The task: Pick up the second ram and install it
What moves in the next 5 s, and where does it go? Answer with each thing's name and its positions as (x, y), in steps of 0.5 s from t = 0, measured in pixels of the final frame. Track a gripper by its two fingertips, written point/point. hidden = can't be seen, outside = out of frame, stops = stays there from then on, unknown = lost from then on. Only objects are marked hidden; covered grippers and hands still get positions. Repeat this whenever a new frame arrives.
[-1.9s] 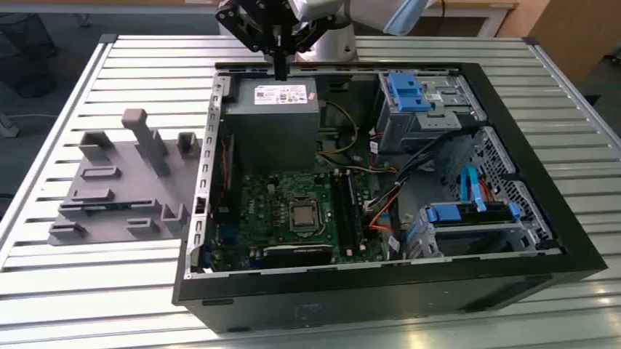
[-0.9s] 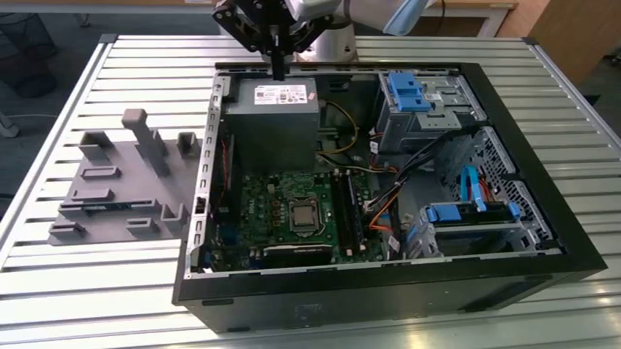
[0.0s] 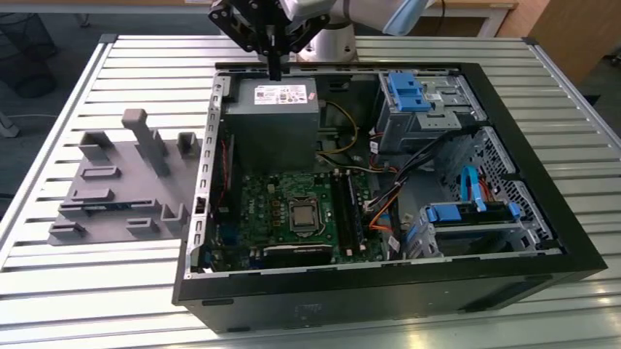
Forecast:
gripper: (277, 80)/(277, 80) (271, 80)/(271, 80) (271, 80)/(270, 80) (267, 80)/(266, 80) (265, 80)/(265, 80) stops

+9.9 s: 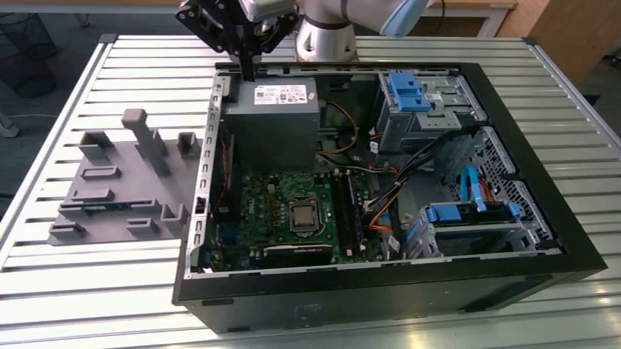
gripper: (252, 81)/(251, 81) (250, 81)/(250, 81) (248, 81)/(248, 81) (246, 81)/(246, 81) (245, 81)/(244, 81) (243, 81)/(242, 81) (241, 81)/(241, 81) (239, 81)/(239, 81) stops

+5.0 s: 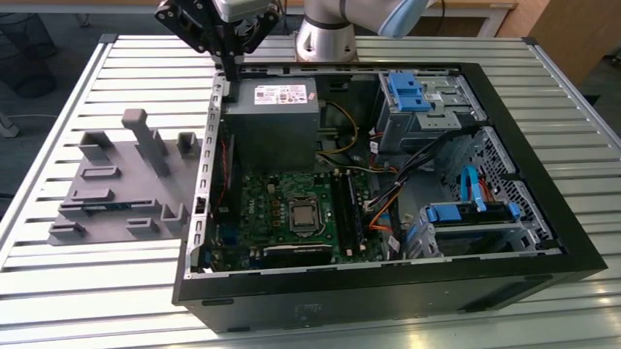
gripper: (235, 81)/(235, 81) (234, 81)/(234, 81) (234, 81)/(233, 81) (233, 81)/(232, 81) (232, 81)/(231, 81) (230, 81)/(229, 81) (227, 81)/(227, 81) (224, 81)/(224, 81) (222, 81)/(222, 81) stops

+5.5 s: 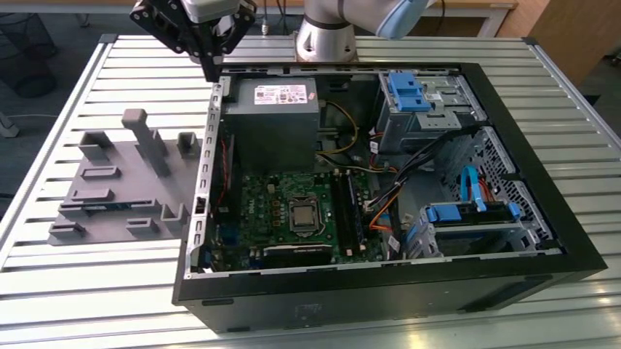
gripper: (216, 81)/(216, 81) (214, 81)/(214, 81) (212, 82)/(212, 81) (210, 82)/(210, 82) (209, 82)/(208, 82) (207, 82)/(206, 82) (205, 82)/(205, 82) (203, 82)/(203, 82) (202, 82)/(201, 82) (200, 82)/(199, 82) (197, 82)/(196, 82)

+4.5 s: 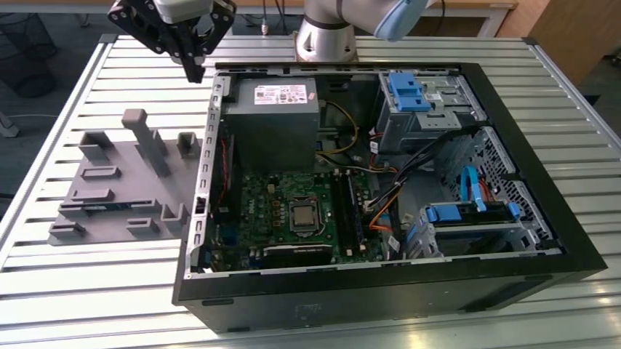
gripper: (200, 82)/(199, 82) (197, 82)/(196, 82) (193, 82)/(193, 82) (191, 82)/(190, 82) (189, 82)/(188, 82) (186, 82)/(186, 82) (177, 82)/(176, 82) (174, 82)/(173, 82) (168, 83)/(167, 83) stops

